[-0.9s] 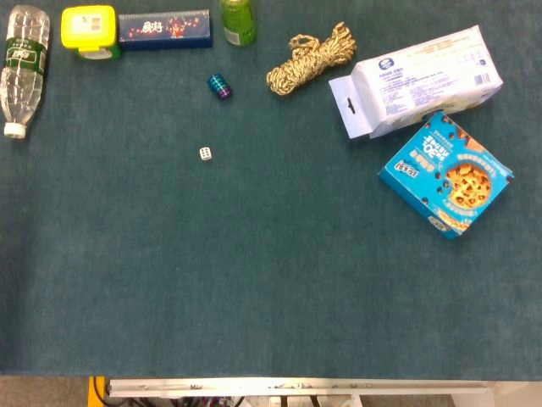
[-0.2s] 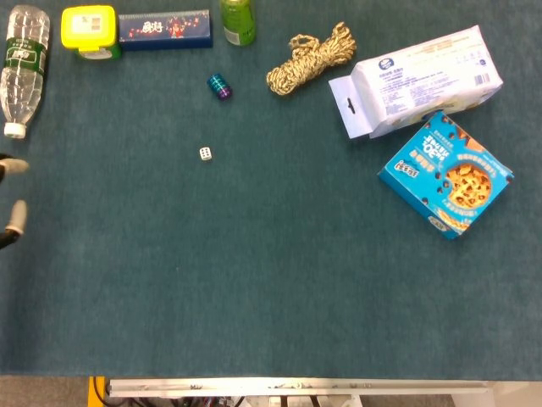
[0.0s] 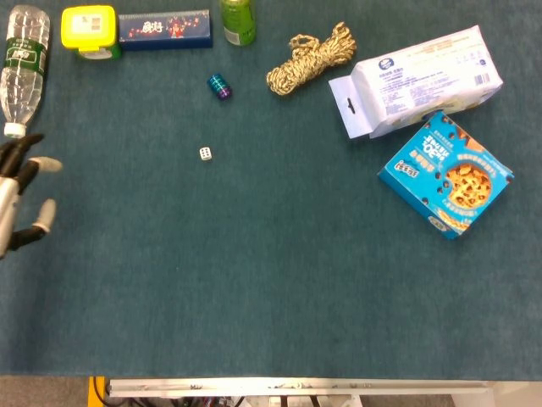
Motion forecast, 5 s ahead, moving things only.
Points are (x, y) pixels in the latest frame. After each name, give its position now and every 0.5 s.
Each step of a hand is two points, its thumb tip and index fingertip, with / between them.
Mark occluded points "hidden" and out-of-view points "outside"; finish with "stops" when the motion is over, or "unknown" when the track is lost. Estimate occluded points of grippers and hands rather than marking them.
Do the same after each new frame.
five-fingered robot hand: (51, 201)/(61, 167) (112, 192)/(140, 169) (152, 188)/(180, 166) (161, 181)/(188, 161) (175, 179)/(200, 160) (187, 181)/(212, 163) (189, 182)/(213, 163) (187, 181)/(211, 163) (183, 179)/(207, 160) (184, 174)/(207, 155) (185, 169)/(208, 147)

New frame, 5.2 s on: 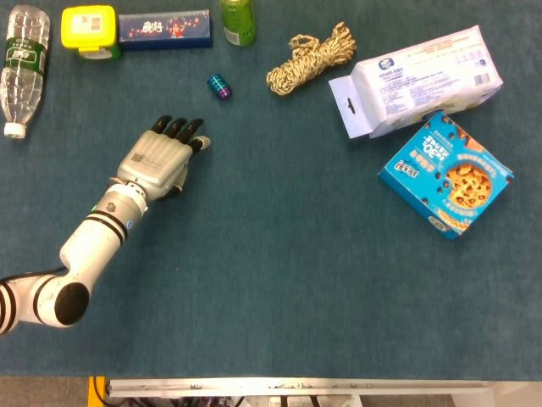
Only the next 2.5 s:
small white die: (202, 143) (201, 142) (200, 142) (196, 136) (195, 131) (195, 131)
five-fingered robot hand: (185, 167)/(208, 144) (190, 171)/(213, 148) (184, 170)/(206, 149) (179, 164)/(201, 142) (174, 156)/(196, 131) (169, 152)/(192, 125)

